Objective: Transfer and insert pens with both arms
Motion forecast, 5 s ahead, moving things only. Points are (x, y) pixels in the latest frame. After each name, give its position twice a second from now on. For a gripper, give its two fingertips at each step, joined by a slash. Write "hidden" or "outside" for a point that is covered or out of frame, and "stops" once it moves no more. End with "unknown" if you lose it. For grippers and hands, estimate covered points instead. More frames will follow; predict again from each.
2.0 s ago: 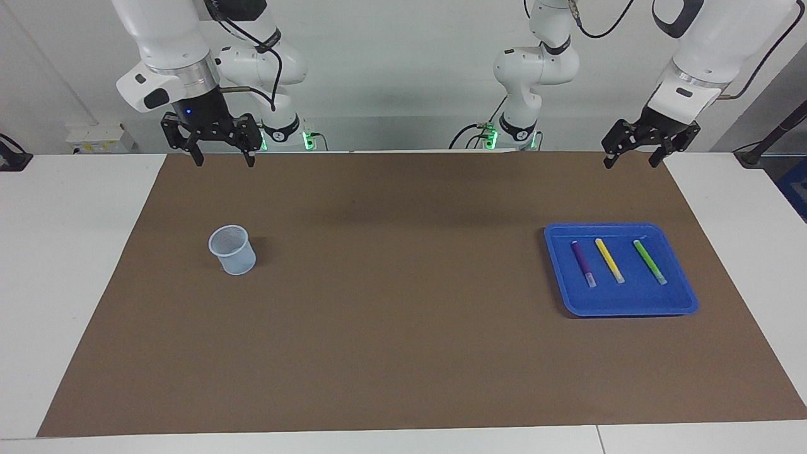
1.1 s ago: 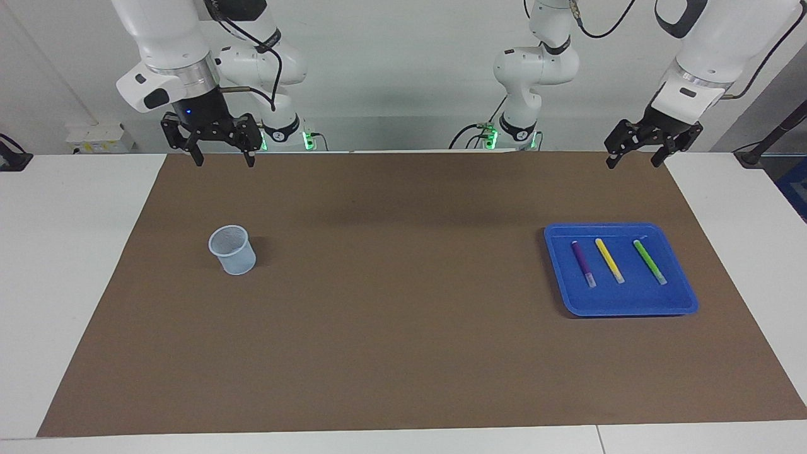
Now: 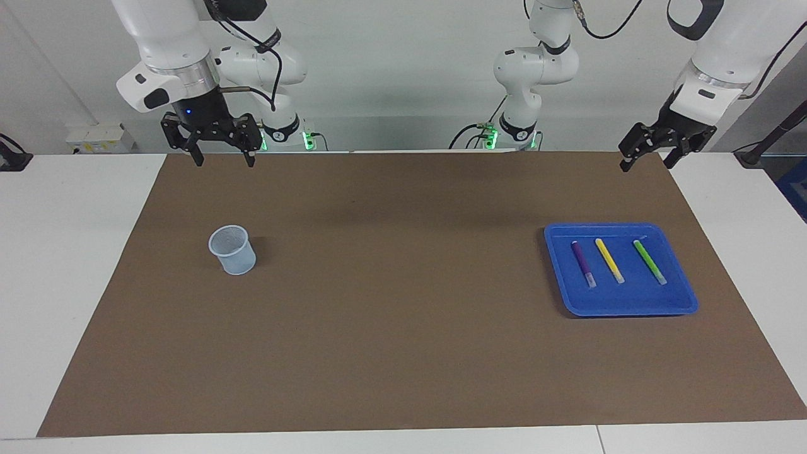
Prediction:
robot's left gripper: (629, 169)/(669, 165) (624, 185)/(663, 180) (614, 204)/(651, 199) (602, 219)/(637, 215) (597, 235)/(631, 231) (593, 249)/(624, 245) (584, 258)/(617, 254) (576, 264)/(607, 259) (573, 268)/(601, 264) (576, 271)/(595, 268) (580, 271)/(586, 270)

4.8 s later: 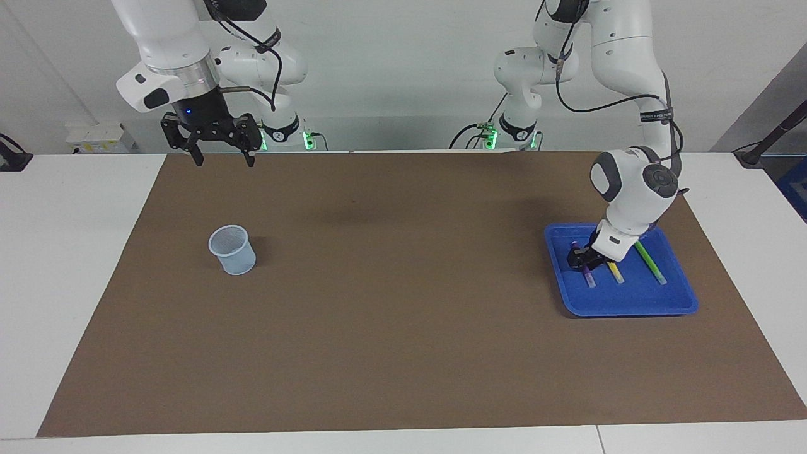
purple pen: (583, 264) (584, 263) (586, 263) (586, 264) (584, 264) (582, 264) (587, 262) (594, 259) (601, 248) (572, 226) (543, 207)
robot's left gripper: (579, 271)/(588, 270) (581, 271)/(584, 270) (572, 271)/(593, 268) (573, 273)/(601, 269) (577, 274)/(594, 271) (582, 272)/(587, 271) (587, 270)/(592, 269) (602, 264)/(607, 262) (605, 251)/(607, 246) (585, 228)/(585, 223) (547, 215)/(547, 210)
robot's right gripper: (203, 163)/(250, 164) (203, 163)/(250, 164) (203, 163)/(250, 164) (203, 163)/(250, 164) (210, 161)/(257, 161) (245, 162)/(290, 156) (263, 169)/(308, 159) (298, 177)/(339, 165) (330, 183)/(362, 174) (386, 193)/(412, 189) (434, 195)/(455, 195)

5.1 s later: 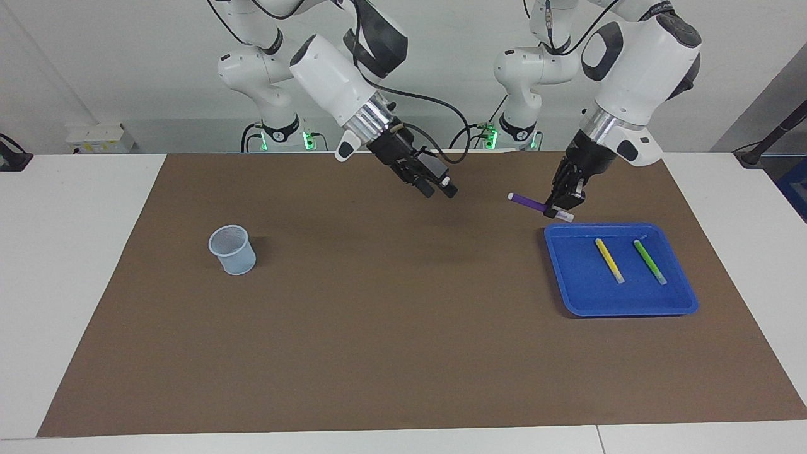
purple pen: (540, 207) (517, 197) (512, 194) stops
robot's left gripper: (540, 212)/(540, 208) (523, 205)/(523, 200) (521, 202)/(520, 197) (521, 201)/(521, 196) (521, 198)/(520, 193) (519, 198)/(518, 193) (519, 197)/(518, 192) (521, 197)/(520, 193) (521, 197)/(520, 192) (521, 198)/(520, 192) (522, 202)/(518, 180)
robot's right gripper: (441, 194)/(461, 194) (461, 187)/(479, 189) (474, 178)/(491, 179) (479, 177)/(494, 177) (484, 183)/(497, 183) (489, 185)/(500, 185) (491, 186)/(499, 186) stops

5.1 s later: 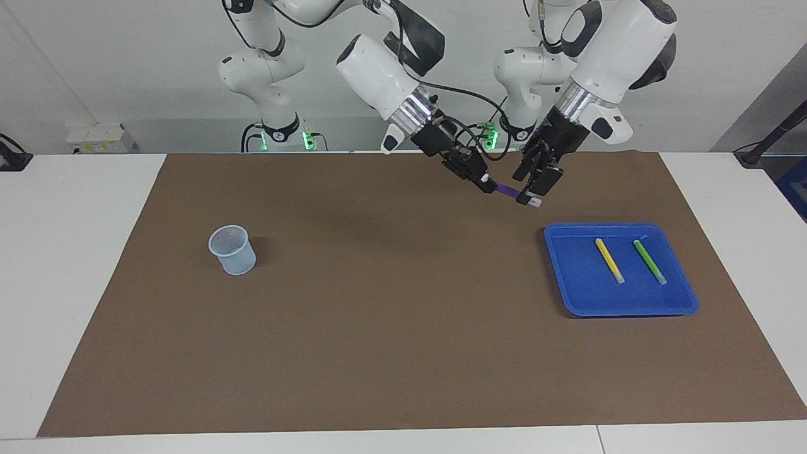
purple pen: (511, 192) (496, 198) (400, 195) (293, 199) (235, 219) (232, 238) (237, 251) stops
robot's left gripper: (523, 202)/(518, 180) (524, 202)/(520, 180) (537, 192)/(547, 176) (569, 183)/(587, 177) (592, 185)/(614, 181) (609, 206)/(634, 203) (613, 230)/(636, 226) (615, 243)/(637, 239) (615, 258)/(637, 254) (610, 265)/(631, 261) (603, 266)/(623, 262)
robot's right gripper: (490, 190)/(494, 190) (480, 199)/(485, 198) (415, 202)/(422, 201) (282, 205)/(290, 202) (221, 225)/(229, 221) (229, 234)/(236, 230) (213, 236)/(249, 220) (220, 232)/(264, 217) (245, 247)/(290, 233) (285, 235)/(327, 224) (343, 213)/(377, 205)

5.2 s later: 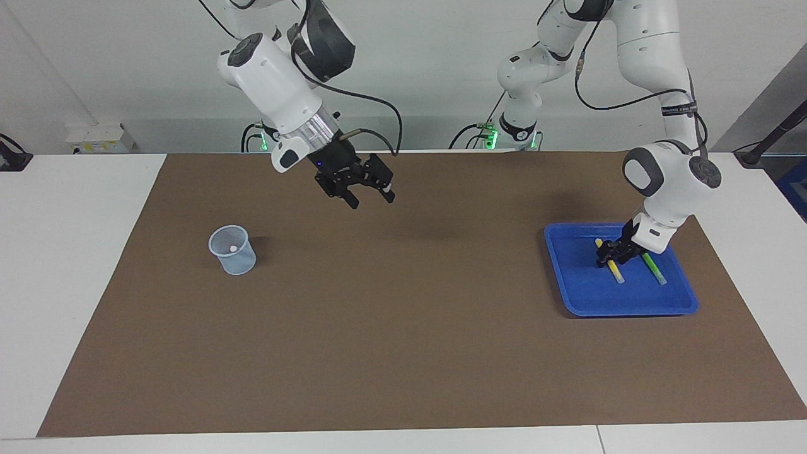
yellow pen: (609, 260) (609, 260) (608, 261) (609, 260) (609, 255) (603, 246) (590, 228) (566, 212) (541, 195) (521, 180) (510, 172)
robot's left gripper: (602, 266)/(621, 262) (605, 265)/(617, 263) (607, 265)/(612, 264) (607, 263)/(613, 262) (608, 261)/(612, 258) (602, 252)/(605, 248) (594, 234)/(594, 230) (570, 218)/(568, 213) (546, 204)/(543, 198) (525, 186)/(523, 181) (512, 178)/(510, 173)
robot's right gripper: (360, 206)/(393, 200) (390, 194)/(420, 190) (407, 187)/(439, 180) (410, 186)/(441, 179) (410, 188)/(441, 181) (412, 186)/(443, 180) (413, 185)/(443, 180) (413, 185)/(443, 180) (421, 183)/(451, 176) (445, 175)/(474, 166) (465, 162)/(493, 152)

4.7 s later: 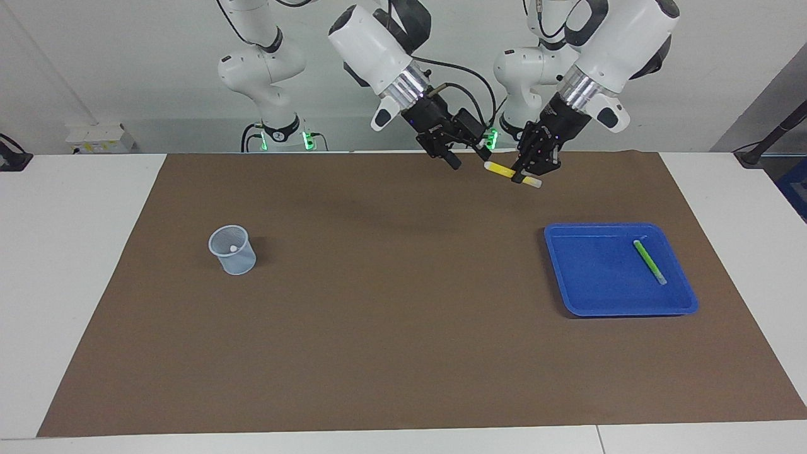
yellow pen: (513, 174) (507, 170) (506, 169) (504, 168) (504, 168) (504, 167) (503, 166) (503, 166) (502, 167) (464, 173) (406, 184)
robot's left gripper: (517, 181)/(515, 176) (510, 177)/(508, 171) (508, 175)/(506, 170) (508, 175)/(506, 169) (508, 174)/(506, 169) (508, 174)/(505, 168) (507, 173)/(505, 168) (507, 173)/(505, 168) (509, 176)/(504, 163) (512, 177)/(507, 157) (543, 169)/(550, 156)
robot's right gripper: (459, 168)/(487, 159) (473, 162)/(501, 151) (489, 169)/(513, 160) (489, 171)/(510, 163) (495, 171)/(507, 167) (491, 169)/(500, 166) (493, 167)/(499, 166) (493, 167)/(499, 166) (493, 168)/(499, 166) (463, 175)/(470, 173) (389, 191)/(396, 187)

